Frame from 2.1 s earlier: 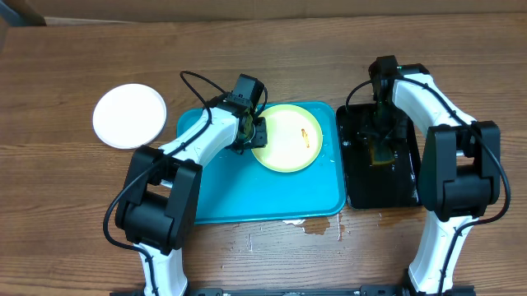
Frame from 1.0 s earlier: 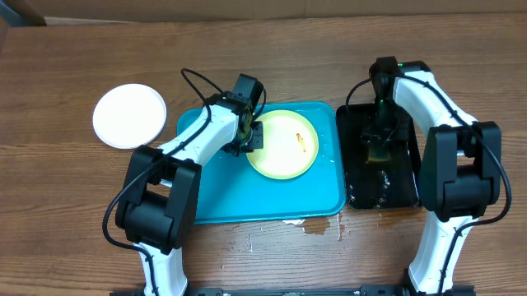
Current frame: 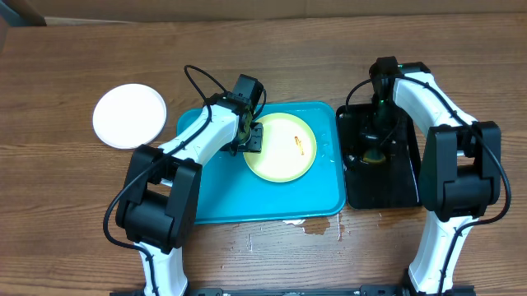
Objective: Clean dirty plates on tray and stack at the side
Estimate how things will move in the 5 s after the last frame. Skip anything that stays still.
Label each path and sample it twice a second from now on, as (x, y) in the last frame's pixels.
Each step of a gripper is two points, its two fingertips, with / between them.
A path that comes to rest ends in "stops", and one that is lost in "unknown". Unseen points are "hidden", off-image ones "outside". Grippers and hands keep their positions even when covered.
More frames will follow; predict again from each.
green and yellow sponge: (374, 153) (375, 151) (375, 153) (348, 147) (321, 141) (307, 140) (309, 146) (312, 153) (296, 150) (331, 112) (347, 123)
robot's left gripper: (235, 145)/(255, 146) (247, 145)/(247, 145) (246, 146)/(254, 146) (252, 146)/(252, 146) stops
robot's right gripper: (374, 148)/(374, 148) (377, 143)/(377, 143) (376, 146)/(376, 146) (384, 152)/(385, 152) (338, 131)/(338, 131) (309, 131)/(309, 131) (311, 139)/(311, 138) (309, 148)/(312, 147) (293, 145)/(293, 145) (330, 113)/(330, 113) (379, 134)/(380, 134)

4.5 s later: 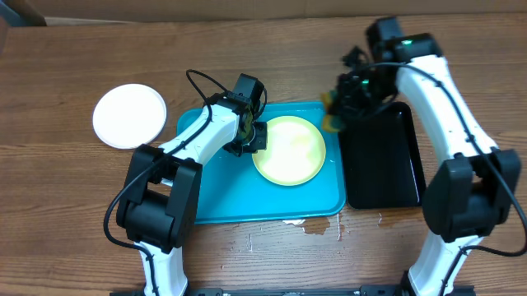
yellow plate: (289, 150) (289, 150) (289, 150) (289, 150) (289, 151) (283, 129) (312, 113) (363, 111) (394, 111) (395, 113) (385, 105)
green and yellow sponge: (331, 112) (347, 123) (363, 135) (375, 144) (375, 144) (375, 144) (375, 144) (375, 144) hidden hidden hidden
robot's left gripper: (254, 147)/(255, 147) (254, 147)/(255, 147) (243, 147)/(265, 147) (246, 149)/(261, 148) (255, 153)/(255, 153) (243, 139)/(243, 139) (261, 98)/(262, 98) (325, 104)/(325, 104) (362, 101)/(362, 101) (379, 105)/(379, 105) (366, 96)/(366, 96)
robot's right gripper: (330, 113)/(330, 113) (379, 134)/(380, 134) (372, 138)/(395, 144) (439, 106)/(473, 128) (446, 103)/(480, 127) stops

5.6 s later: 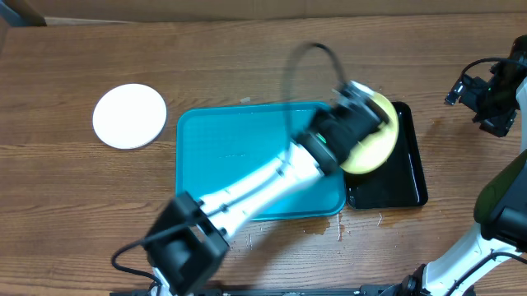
yellow plate: (364, 132) (255, 81) (93, 105) (104, 106) (118, 109) (127, 113) stops
robot's left gripper: (326, 111)/(327, 111) (203, 89)/(203, 89) (72, 132)/(72, 132) (85, 131)/(85, 130) (89, 131)/(89, 131) (83, 138)/(98, 119) (102, 131)/(128, 104) (147, 115)/(177, 98) stops
robot's right gripper: (446, 103)/(480, 127) (446, 103)/(480, 127) (446, 103)/(480, 127) (446, 103)/(480, 127) (446, 103)/(480, 127) (446, 103)/(480, 127) (446, 103)/(480, 127) (446, 103)/(480, 127) (446, 103)/(480, 127) (446, 103)/(480, 127) (469, 77)/(509, 103)

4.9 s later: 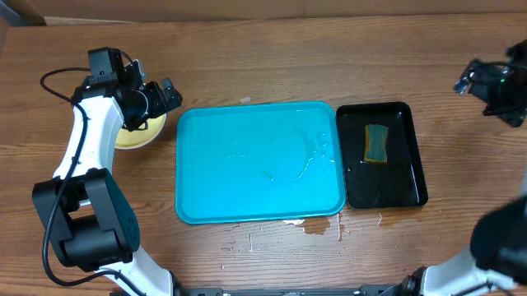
robot's right gripper: (457, 86)/(495, 110) (500, 70)/outside (497, 108)/outside (498, 175)/outside (446, 166)/(506, 161) (409, 157)/(457, 155) (394, 164)/(436, 164) (385, 168)/(430, 163) stops

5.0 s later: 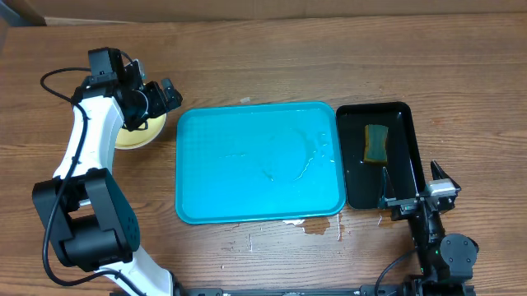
robot's left gripper: (150, 114)/(180, 97) (134, 94)/(169, 77) (106, 77)/(150, 63) (135, 144)/(174, 131) (139, 154)/(180, 152) (141, 169)/(180, 163) (138, 177)/(180, 171) (143, 174)/(186, 172) stops

